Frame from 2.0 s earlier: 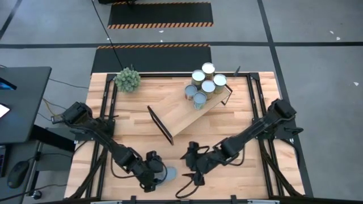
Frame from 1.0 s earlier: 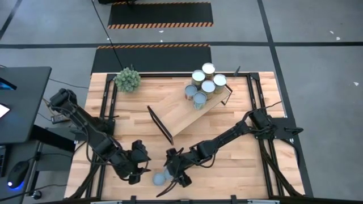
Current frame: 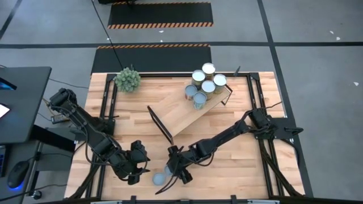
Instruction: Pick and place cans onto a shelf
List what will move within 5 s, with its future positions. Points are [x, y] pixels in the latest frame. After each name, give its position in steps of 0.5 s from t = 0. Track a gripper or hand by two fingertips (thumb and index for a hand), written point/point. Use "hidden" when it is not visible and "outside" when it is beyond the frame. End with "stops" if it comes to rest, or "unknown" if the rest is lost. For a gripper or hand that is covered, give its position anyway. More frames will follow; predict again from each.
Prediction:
tall silver-lidded can: [171, 170] [177, 155] [182, 141] [184, 129] [184, 119] [184, 114] hidden hidden hidden hidden [189, 109]
robot's left gripper: [150, 161]/[150, 171] [152, 157]/[152, 167] [154, 153]/[155, 163] [156, 145]/[157, 155] [157, 143]/[158, 153] [157, 145]/[157, 155] [157, 144]/[158, 154] [157, 143]/[158, 153] [157, 143]/[158, 153] [154, 156]/[154, 166] [151, 170]/[150, 183]
robot's right gripper: [172, 175]/[167, 165] [179, 167]/[175, 156] [185, 152]/[182, 140] [182, 125]/[180, 113] [182, 121]/[182, 107] [184, 121]/[184, 106] [175, 121]/[176, 105] [174, 116]/[175, 101] [183, 115]/[184, 100] [181, 114]/[184, 99] [183, 137]/[187, 121]

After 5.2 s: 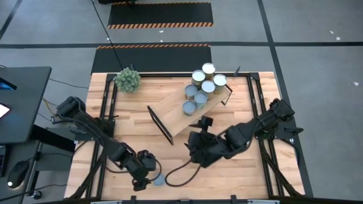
short teal can: [159, 179] [160, 179] [161, 180] [162, 178] [164, 177] [165, 173] [168, 153] [172, 125] [175, 110] [177, 100] [177, 101]
robot's left gripper: [151, 170]/[151, 184] [150, 170]/[148, 184] [157, 173]/[155, 187] [163, 172]/[162, 186] [166, 169]/[165, 183] [166, 168]/[165, 180] [174, 153]/[174, 165] [175, 118]/[177, 130] [173, 95]/[175, 106] [178, 95]/[179, 105] [179, 94]/[180, 107]
robot's right gripper: [185, 143]/[190, 126] [188, 151]/[193, 134] [187, 151]/[193, 134] [187, 151]/[193, 134] [187, 151]/[193, 134] [188, 151]/[194, 134] [197, 139]/[203, 122] [197, 131]/[206, 114] [197, 125]/[206, 110] stops

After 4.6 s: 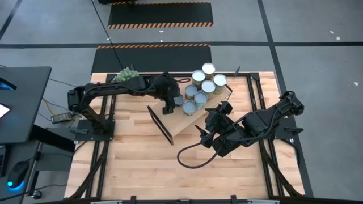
robot's left gripper: [179, 95]/[179, 105] [179, 94]/[180, 107] [178, 93]/[178, 106] [172, 92]/[174, 103] [168, 97]/[169, 103] [162, 106]/[162, 109] [152, 106]/[152, 108] [142, 105]/[142, 106] [135, 103]/[135, 104] [133, 103]/[133, 104] [134, 106]/[134, 107]
robot's right gripper: [196, 125]/[205, 109] [196, 124]/[205, 109] [195, 125]/[204, 109] [202, 126]/[211, 111] [206, 128]/[215, 115] [207, 127]/[214, 116] [211, 121]/[216, 112] [216, 115]/[218, 109] [222, 111]/[222, 107] [228, 108]/[226, 104] [233, 104]/[231, 101]

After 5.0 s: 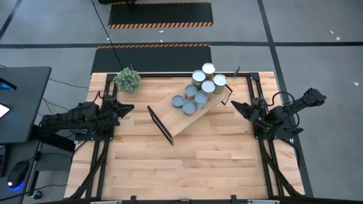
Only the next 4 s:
human hand: outside outside outside outside outside outside [1, 181]/[11, 177] [2, 180]/[13, 169] [3, 179]/[15, 164]
robot's right gripper: [233, 104]/[231, 101] [236, 95]/[235, 97] [235, 96]/[234, 99] [230, 102]/[231, 103] [227, 107]/[230, 106] [223, 117]/[228, 108] stops

